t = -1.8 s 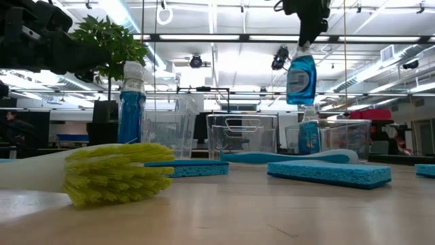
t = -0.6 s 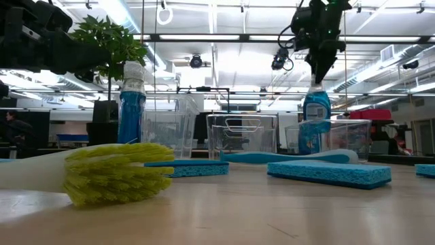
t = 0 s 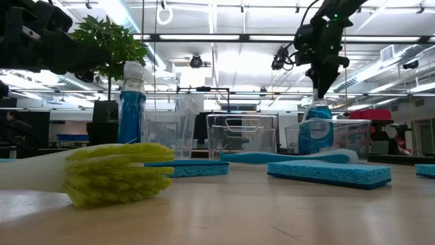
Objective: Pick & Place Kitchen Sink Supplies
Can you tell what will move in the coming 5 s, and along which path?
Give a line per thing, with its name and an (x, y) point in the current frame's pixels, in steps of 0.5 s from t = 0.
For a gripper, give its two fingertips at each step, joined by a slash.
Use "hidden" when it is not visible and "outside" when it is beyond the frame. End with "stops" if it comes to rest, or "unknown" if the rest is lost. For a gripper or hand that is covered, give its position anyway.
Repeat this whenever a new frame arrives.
blue dish soap bottle: (319, 126) (319, 130) (319, 132) (320, 133) (323, 133) stops
robot's right gripper: (319, 99)/(316, 99) (320, 105)/(319, 107) (317, 106)/(316, 107) (317, 109)/(317, 110) (316, 110)/(317, 110) (316, 94)/(319, 95) (323, 98)/(329, 102) (335, 116)/(335, 116) (335, 127)/(335, 127) (334, 130)/(334, 130) (331, 129)/(331, 129)

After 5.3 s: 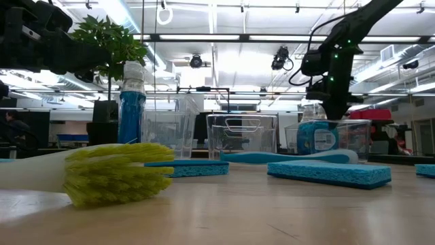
robot's right gripper: (332, 129)/(332, 129) (313, 103)/(313, 103) (285, 62)/(285, 62) (255, 16)/(255, 16) (214, 1)/(214, 2) (193, 15)/(192, 26) (164, 12)/(169, 31) (143, 34)/(151, 50) (135, 61)/(142, 70) (131, 58)/(139, 70) (124, 69)/(133, 78)

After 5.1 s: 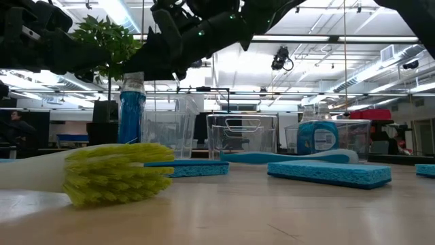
blue dish soap bottle: (132, 116) (132, 116) (133, 112) (142, 90) (166, 57) (209, 48) (240, 49) (267, 63) (294, 78) (313, 86) (320, 90)
robot's right gripper: (123, 71)/(131, 79) (128, 79)/(134, 85) (129, 79)/(133, 83) (140, 51)/(143, 56) (167, 24)/(170, 28) (208, 23)/(211, 25) (235, 22)/(239, 23) (264, 42)/(268, 43) (289, 57)/(294, 58) (307, 64)/(313, 64) (313, 68)/(319, 68)

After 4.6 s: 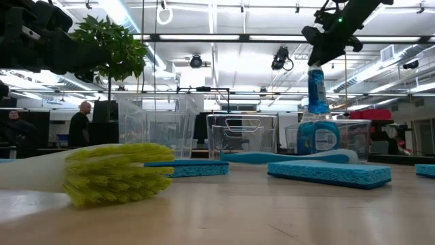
blue dish soap bottle: (317, 87) (321, 91) (326, 102) (330, 119) (328, 124) (327, 129) (326, 133) stops
robot's right gripper: (309, 65)/(315, 66) (314, 68)/(320, 69) (318, 79)/(325, 80) (324, 92)/(331, 92) (325, 100)/(332, 101) (321, 108)/(329, 108) (318, 110)/(326, 110) (314, 110)/(326, 110) (310, 110)/(328, 110) (314, 105)/(331, 105) (310, 83)/(326, 84)

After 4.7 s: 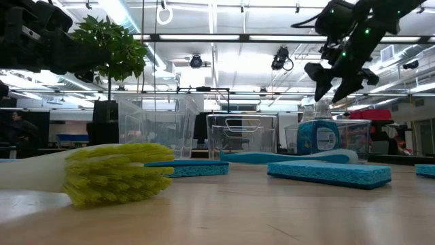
robot's right gripper: (315, 100)/(332, 101) (301, 65)/(315, 67) (279, 26)/(283, 36) outside/(238, 2) outside outside outside outside outside outside outside

